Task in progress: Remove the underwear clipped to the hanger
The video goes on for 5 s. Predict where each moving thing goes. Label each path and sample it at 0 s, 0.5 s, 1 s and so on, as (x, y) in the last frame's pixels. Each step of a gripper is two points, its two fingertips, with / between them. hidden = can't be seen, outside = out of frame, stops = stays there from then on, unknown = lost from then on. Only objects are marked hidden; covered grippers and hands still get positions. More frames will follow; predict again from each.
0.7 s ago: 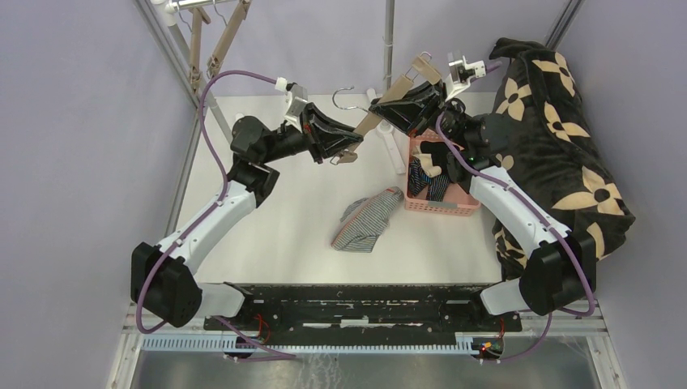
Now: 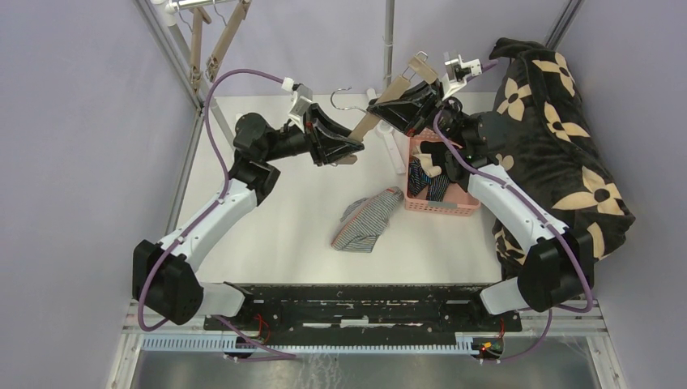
wooden clip hanger: (381, 110) (371, 96) (346, 92) (309, 97) (293, 78) (275, 50) (263, 25) (266, 15) (260, 11) (258, 14) (255, 22)
grey striped underwear: (365, 221) (365, 221) (365, 221) (365, 221) (364, 222) (361, 227) (361, 215) (368, 193) (384, 175) (411, 150) (413, 145)
wooden clip hanger: (228, 39) (228, 39) (228, 39) (228, 39) (227, 39) (225, 39) (222, 38) (221, 38) (219, 38) (214, 38) (201, 41)
robot's left gripper: (363, 138)/(365, 145) (360, 138)/(360, 139) (331, 107)/(331, 108) (301, 130)/(302, 131) (291, 99)/(292, 99) (274, 76)/(275, 76) (267, 49)/(268, 49) (272, 39)/(272, 39) (266, 31)/(267, 31) (265, 41)/(272, 40) (249, 44)/(280, 38)
robot's right gripper: (370, 103)/(371, 102) (369, 102)/(369, 101) (368, 119)/(378, 101) (364, 186)/(381, 170) (371, 218)/(386, 205) (379, 224)/(379, 224) (381, 210)/(381, 210) (389, 191)/(389, 191) (411, 172)/(411, 172) (438, 144)/(438, 144) (441, 140)/(441, 140)

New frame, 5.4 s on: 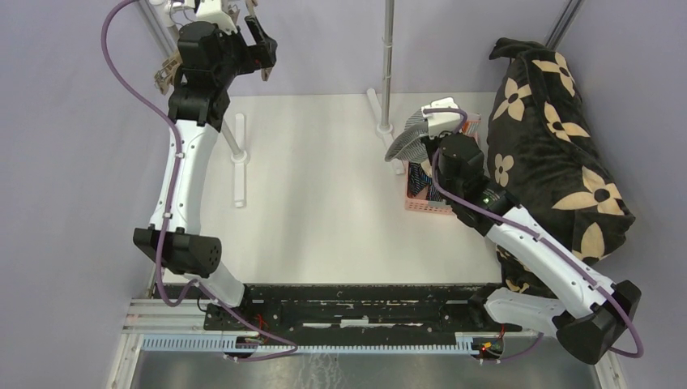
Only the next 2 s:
grey striped underwear: (414, 138) (435, 124) (429, 144) (425, 164) (430, 172)
robot's left gripper: (243, 49)/(275, 43) (240, 70)/(273, 64) (229, 73)/(264, 70) (221, 91)/(257, 89) (208, 123)/(244, 117)
robot's right gripper: (442, 130)/(442, 130) (464, 115)/(464, 115) (454, 135)/(454, 135) (443, 174)/(443, 174) (448, 181)/(460, 183)

